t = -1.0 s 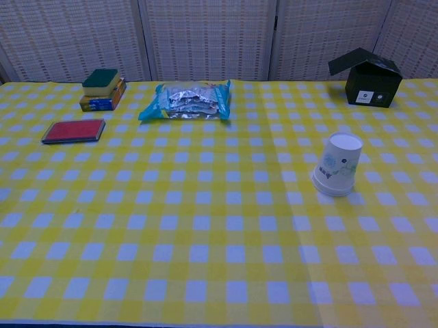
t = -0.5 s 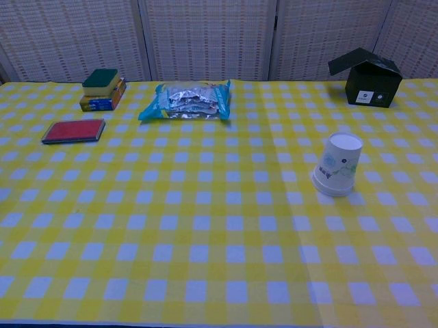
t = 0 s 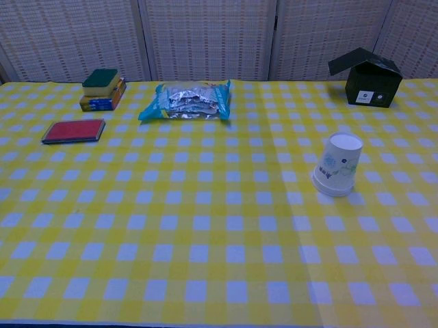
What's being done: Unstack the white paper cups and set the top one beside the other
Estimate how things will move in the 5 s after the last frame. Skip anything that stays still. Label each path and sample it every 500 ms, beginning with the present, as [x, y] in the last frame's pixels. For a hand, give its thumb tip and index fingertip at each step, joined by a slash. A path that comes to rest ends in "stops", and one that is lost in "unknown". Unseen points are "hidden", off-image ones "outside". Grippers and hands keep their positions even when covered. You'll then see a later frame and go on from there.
white paper cup with floral print: [339, 163] [339, 163] [339, 163] [339, 163] [338, 162] [337, 161] [336, 153] [329, 127] [307, 113] [283, 142] [272, 162]
white paper cup with floral print: [337, 167] [337, 167] [337, 167] [337, 167] [337, 167] [336, 167] [333, 165] [329, 165] stops
five-fingered robot hand: outside [423, 146]/[381, 92] [388, 151]/[353, 107] [361, 155]/[333, 120] [352, 154]/[328, 125] [347, 154]/[328, 130] [345, 147]/[330, 126] [342, 119]/[325, 97] [321, 105]/[305, 83] [291, 134]/[277, 114] [277, 155]/[265, 136]

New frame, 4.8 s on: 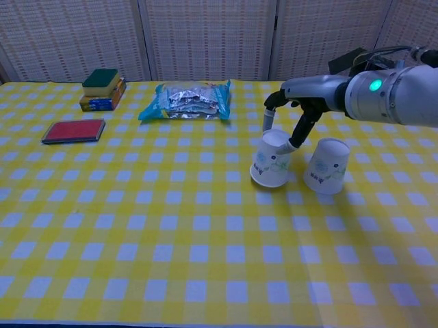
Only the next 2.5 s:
five-fingered robot hand: [277, 152]/[266, 133] [276, 161]/[264, 141] [280, 153]/[257, 102] [323, 124]/[289, 58] outside outside

